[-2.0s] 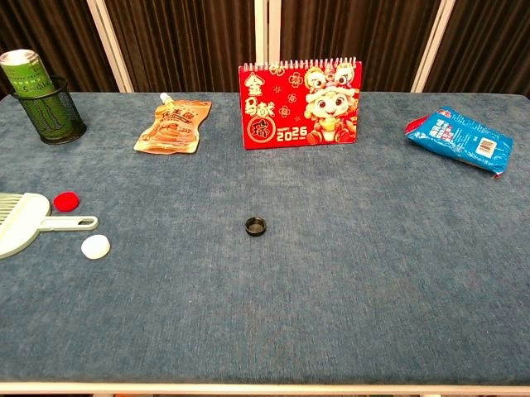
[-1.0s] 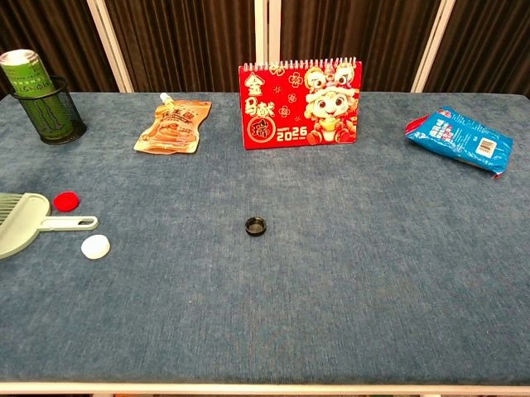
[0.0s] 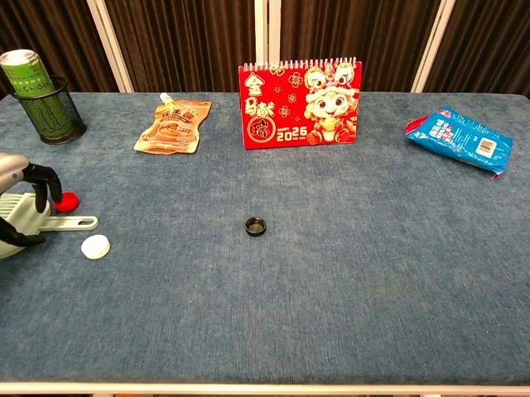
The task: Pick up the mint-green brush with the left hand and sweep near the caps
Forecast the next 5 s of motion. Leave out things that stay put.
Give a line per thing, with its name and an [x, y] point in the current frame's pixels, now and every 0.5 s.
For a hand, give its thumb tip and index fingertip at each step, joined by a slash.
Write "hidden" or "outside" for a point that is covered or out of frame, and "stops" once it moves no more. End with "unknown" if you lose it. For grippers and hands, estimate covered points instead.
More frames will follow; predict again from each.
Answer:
mint-green brush: [23, 223] [23, 223] [23, 223] [23, 223] [23, 223] [24, 221] [18, 206] [5, 167] [16, 152] [64, 169] [129, 181]
red bottle cap: [66, 201] [66, 201] [66, 201] [74, 193] [74, 193] [74, 193] [74, 193] [74, 193] [74, 193] [83, 193] [135, 196]
left robot hand: [44, 239]/[59, 200] [47, 240]/[60, 208] [54, 240]/[69, 208] [53, 237]/[68, 207] [55, 233]/[66, 213] [55, 230]/[65, 209] [51, 210]/[57, 187] [38, 164]/[37, 142] [44, 135]/[40, 117] [83, 141]/[80, 126] [152, 154]/[151, 136]

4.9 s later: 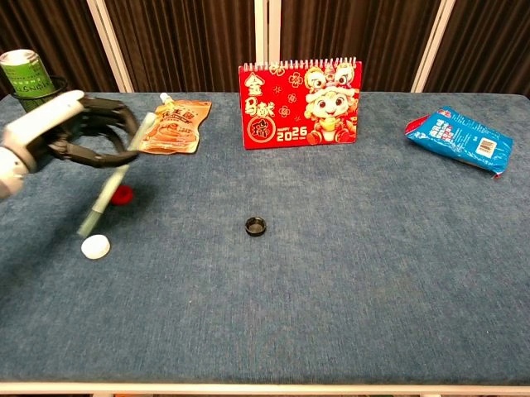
mint-green brush: [113, 182] [190, 176] [199, 171] [230, 182] [220, 179] [130, 169] [67, 203] [112, 218] [204, 206] [265, 205] [219, 157]
red bottle cap: [121, 194] [193, 201] [203, 204] [231, 213] [255, 221] [255, 221] [255, 221] [255, 221] [255, 221] hidden [266, 218]
white bottle cap: [95, 246] [95, 246] [95, 246] [95, 246] [95, 246] [95, 246] [95, 246] hidden hidden hidden [253, 232]
black bottle cap: [255, 226] [255, 226] [255, 226] [262, 230] [269, 235] [269, 235] [269, 235] [269, 235] [269, 235] [271, 235] [275, 236]
left robot hand: [137, 155]/[136, 137] [213, 150]/[214, 130] [223, 144]/[223, 127] [257, 155]/[255, 138] [245, 149]/[242, 133] [153, 138]/[148, 123] [98, 170]/[89, 157] [143, 188]/[133, 174] [240, 181]/[232, 165] [307, 184]/[298, 167] [252, 133]/[246, 113]

